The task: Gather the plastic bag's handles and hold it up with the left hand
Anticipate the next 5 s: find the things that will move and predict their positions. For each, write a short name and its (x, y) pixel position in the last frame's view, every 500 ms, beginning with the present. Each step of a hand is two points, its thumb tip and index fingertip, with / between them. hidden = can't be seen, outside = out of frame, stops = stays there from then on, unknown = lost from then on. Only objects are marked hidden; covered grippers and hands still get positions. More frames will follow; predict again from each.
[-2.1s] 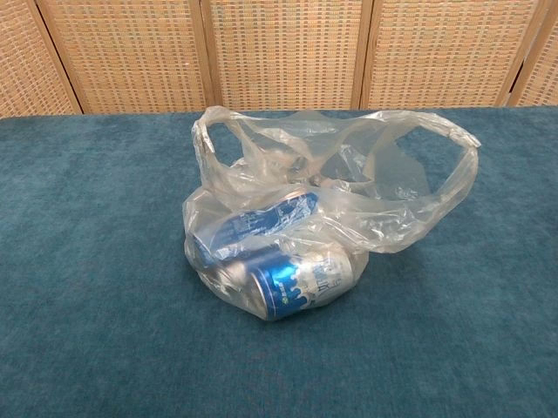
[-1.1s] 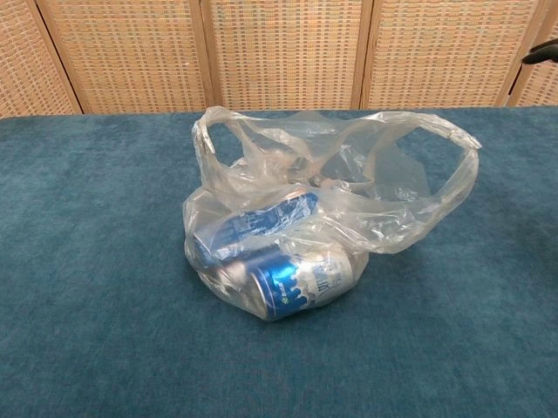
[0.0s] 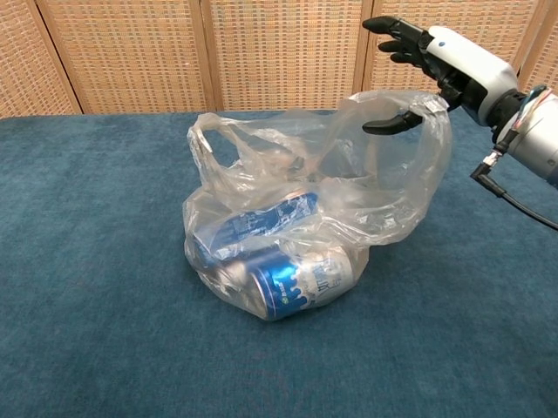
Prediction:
clear plastic bag of cans: (310, 197) (307, 190) (307, 187) (308, 188) (308, 187) (309, 184) (314, 183) (316, 183) (316, 179) stops
left robot hand: outside outside outside (0, 118)/(14, 98) (49, 143)/(110, 118) (170, 139)/(217, 145) (207, 113)/(253, 121) (218, 117)/(265, 111) (214, 91)/(268, 83) (194, 91)/(252, 78) (186, 45)/(255, 57)
right robot hand: (364, 128)/(363, 24) (341, 84)/(367, 0) (374, 49)/(379, 0) (381, 56)/(374, 0) (384, 53)/(376, 0) (389, 45)/(389, 0) (394, 51)/(391, 0) (393, 57)/(383, 2) (394, 67)/(383, 11) stops

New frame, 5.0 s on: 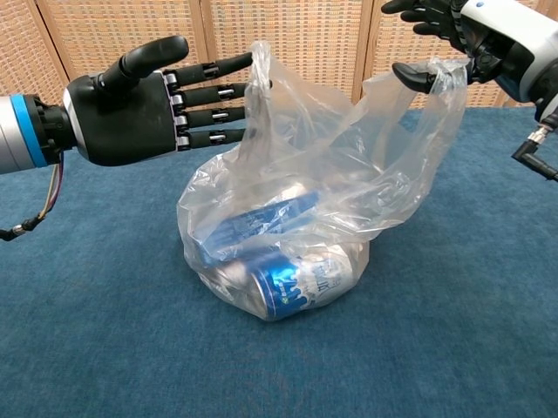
clear plastic bag of cans: (314, 179) (314, 180) (312, 185) (312, 182) (307, 173) (309, 182) (308, 180) (304, 172) (298, 170) (292, 174) (289, 172)
left robot hand: (186, 45)/(255, 57) (183, 55)/(255, 72) (219, 46)/(281, 78) (228, 19)/(289, 53) (149, 33)/(222, 56) (186, 14)/(275, 48) (189, 33)/(273, 51) (215, 39)/(294, 46) (255, 48)/(323, 41) (307, 56)/(353, 34) (332, 53)/(368, 23)
right robot hand: (392, 66)/(381, 10) (393, 69)/(382, 12) (385, 68)/(372, 9) (389, 71)/(375, 11) (394, 75)/(381, 16) (393, 78)/(379, 18) (386, 46)/(386, 4) (361, 7)/(367, 0) (340, 0)/(348, 0) (320, 0)/(334, 0) (312, 0)/(330, 0)

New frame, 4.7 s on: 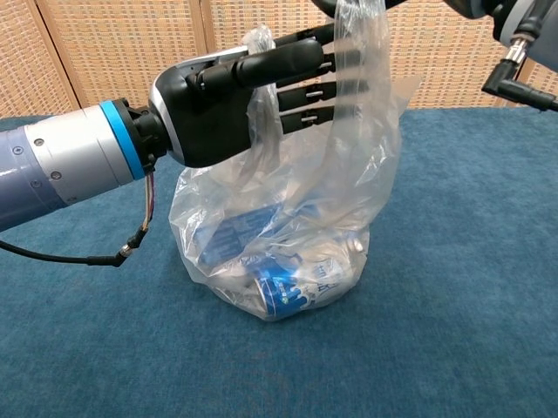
clear plastic bag of cans: (289, 173) (289, 172) (292, 174) (292, 173) (292, 172) (291, 172) (290, 169) (284, 164) (269, 156) (250, 147) (232, 142)
left robot hand: (322, 52)/(359, 28) (339, 53)/(373, 19) (385, 59)/(399, 32) (412, 38)/(410, 25) (406, 16)/(410, 7) (392, 0)/(397, 0) (374, 0)/(389, 0) (332, 0)/(364, 0) outside outside outside
right robot hand: (311, 0)/(330, 0) (312, 0)/(330, 0) (292, 0)/(314, 0) (285, 5)/(310, 0) (297, 11)/(323, 0) (349, 70)/(375, 0) (425, 50)/(448, 0) (523, 78)/(538, 0) outside outside outside

